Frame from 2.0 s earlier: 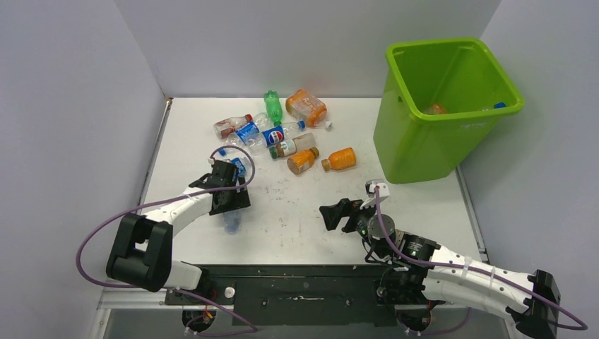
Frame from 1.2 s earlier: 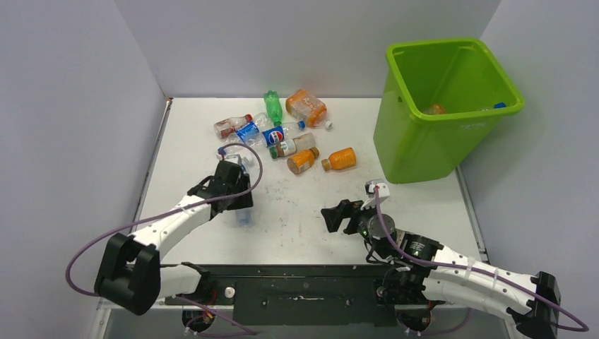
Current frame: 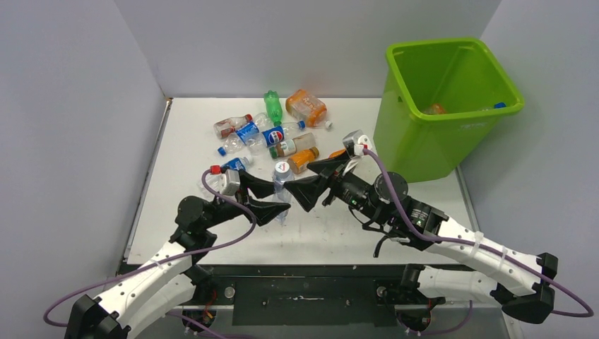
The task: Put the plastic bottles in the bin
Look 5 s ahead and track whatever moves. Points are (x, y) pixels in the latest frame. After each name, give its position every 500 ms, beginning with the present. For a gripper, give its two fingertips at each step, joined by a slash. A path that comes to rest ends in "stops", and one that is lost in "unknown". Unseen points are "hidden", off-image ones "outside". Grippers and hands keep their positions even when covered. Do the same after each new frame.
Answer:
clear crumpled bottle: (282, 190) (284, 192) (284, 193) (288, 186) (293, 180) (334, 150) (380, 111) hidden hidden hidden hidden
robot's left gripper: (285, 187)/(290, 202) (287, 189)/(292, 204) (288, 191)/(293, 205) (284, 185)/(295, 213) (280, 182)/(293, 209) (271, 174)/(290, 197) (268, 172)/(289, 193) (267, 172)/(288, 193) (268, 173)/(289, 193) (267, 172)/(288, 193) (262, 170)/(285, 187)
robot's right gripper: (285, 183)/(307, 164) (270, 178)/(295, 160) (278, 174)/(292, 166) (280, 177)/(290, 171) (291, 164)/(302, 158) (330, 134)/(342, 130) (420, 80)/(435, 85) (406, 18)/(424, 24) outside/(504, 8) (477, 6)/(507, 33) (362, 32)/(398, 44)

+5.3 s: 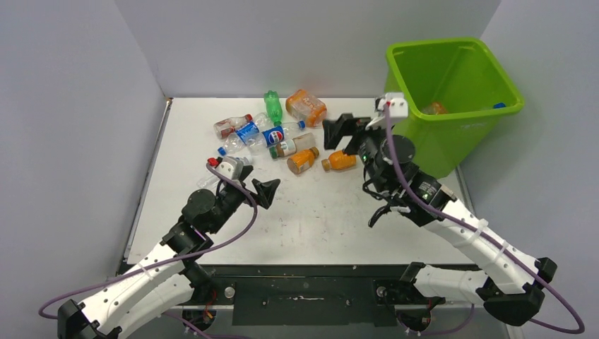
small plain orange bottle: (340, 159) (339, 160) (339, 160) (339, 160) (339, 160) (336, 166) (337, 175) (338, 179) (339, 179) (338, 180) (332, 173)
robot's right gripper: (325, 120)/(358, 119) (338, 152)/(366, 154) (335, 148)/(359, 154) (333, 150)/(357, 158) (320, 167)/(344, 174) (330, 136)/(347, 138) (332, 155)/(351, 157) (330, 165)/(354, 171) (331, 177)/(355, 176) (330, 184)/(346, 182) (323, 184)/(338, 179)

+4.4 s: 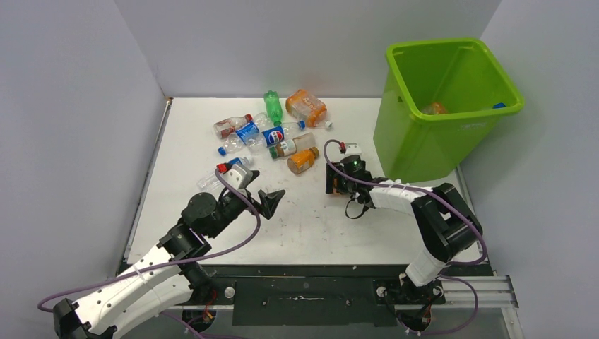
small plain orange bottle: (339, 182) (333, 175) (326, 188) (322, 199) (322, 200) (315, 198) (301, 184) (298, 196) (298, 211) stops
robot's left gripper: (259, 172)/(284, 190) (259, 172)/(283, 190) (286, 178)/(300, 193) (309, 190)/(318, 206) (319, 197)/(325, 209) (315, 196)/(322, 209) (294, 171)/(305, 188) (296, 195)/(302, 215) (298, 200)/(303, 220) stops
robot's right gripper: (328, 184)/(349, 182) (324, 185)/(340, 182) (321, 202)/(331, 191) (313, 216)/(321, 203) (314, 214)/(322, 201) (302, 219)/(318, 200) (317, 215)/(334, 196) (320, 188)/(343, 170) (293, 198)/(318, 177) (291, 196)/(302, 187) (291, 199)/(301, 192)

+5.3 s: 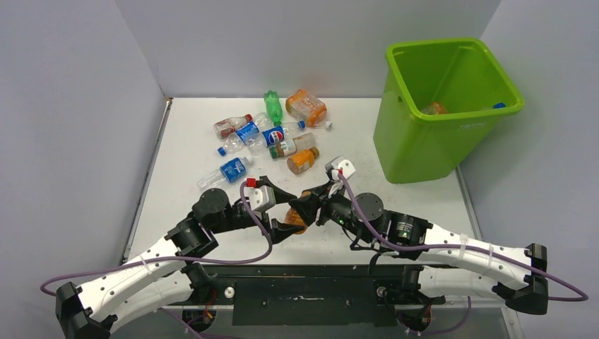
small plain orange bottle: (299, 213) (392, 91) (424, 74) hidden (439, 110) hidden hidden hidden hidden hidden hidden
blue-labelled bottle with white cap: (226, 174) (226, 174) (226, 174) (226, 174) (226, 174) (226, 175) (226, 177) (228, 179) (231, 181) (238, 179) (261, 166)
robot's left gripper: (297, 199)/(304, 226) (279, 178)/(298, 206) (258, 166)/(285, 187) (243, 162)/(274, 177) (233, 161)/(265, 171) (209, 156)/(240, 156) (212, 162)/(239, 168) (216, 165)/(240, 176) (218, 171)/(241, 180) (231, 178)/(242, 181) (261, 155)/(271, 162)
robot's right gripper: (292, 199)/(302, 191) (381, 73)/(399, 76) (439, 52)/(452, 62) (446, 58)/(468, 82) (343, 80)/(372, 87) (317, 196)/(341, 194) (313, 226)/(334, 224) (312, 227)/(331, 225) (313, 224)/(332, 221) (312, 223)/(333, 220) (307, 202)/(332, 196)

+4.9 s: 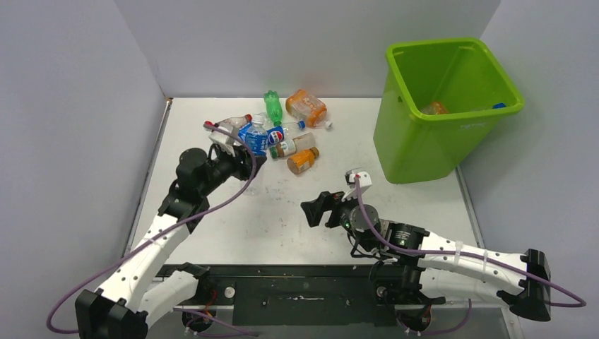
blue-labelled bottle with white cap: (254, 159) (279, 187) (281, 195) (284, 197) (291, 195) (297, 193) (351, 123) (414, 60) (443, 49) hidden hidden
robot's left gripper: (253, 151)/(265, 156) (282, 182)/(288, 195) (287, 189)/(292, 205) (288, 192)/(292, 208) (289, 193)/(293, 209) (280, 182)/(291, 214) (273, 175)/(288, 204) (270, 172)/(289, 198) (272, 174)/(291, 198) (274, 179)/(294, 202) (262, 169)/(287, 185)
robot's right gripper: (303, 203)/(328, 197) (313, 191)/(334, 178) (281, 182)/(301, 164) (280, 172)/(293, 163) (277, 172)/(285, 167) (285, 172)/(294, 166) (339, 92)/(353, 89) (442, 19)/(455, 28) (481, 20)/(491, 32) (405, 13)/(435, 31) (348, 138)/(371, 133)

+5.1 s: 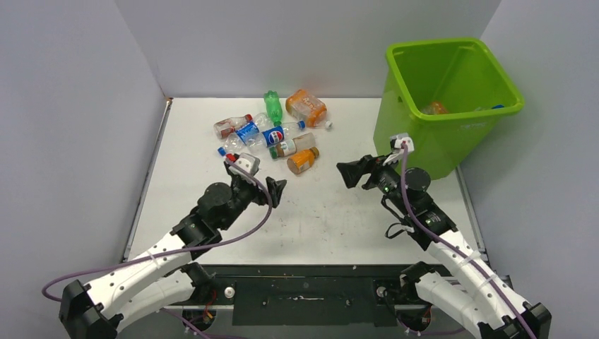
small labelled orange bottle: (302, 160) (303, 161) (303, 161) (304, 161) (305, 162) (297, 164) (280, 154) (280, 175) (280, 177) (282, 178) (285, 175)
robot's left gripper: (258, 167)/(285, 180) (278, 160)/(304, 171) (288, 156)/(307, 174) (288, 150)/(307, 167) (293, 162)/(307, 174) (287, 164)/(301, 173) (277, 161)/(289, 175) (280, 171)/(290, 189) (280, 172)/(290, 192) (280, 173)/(290, 192) (272, 165)/(290, 194)
robot's right gripper: (339, 163)/(361, 158) (342, 196)/(363, 192) (347, 213)/(366, 210) (345, 215)/(364, 213) (344, 215)/(363, 214) (342, 210)/(362, 209) (325, 178)/(343, 171) (283, 180)/(305, 163) (267, 173)/(291, 158) (272, 170)/(286, 160) (289, 139)/(307, 129)

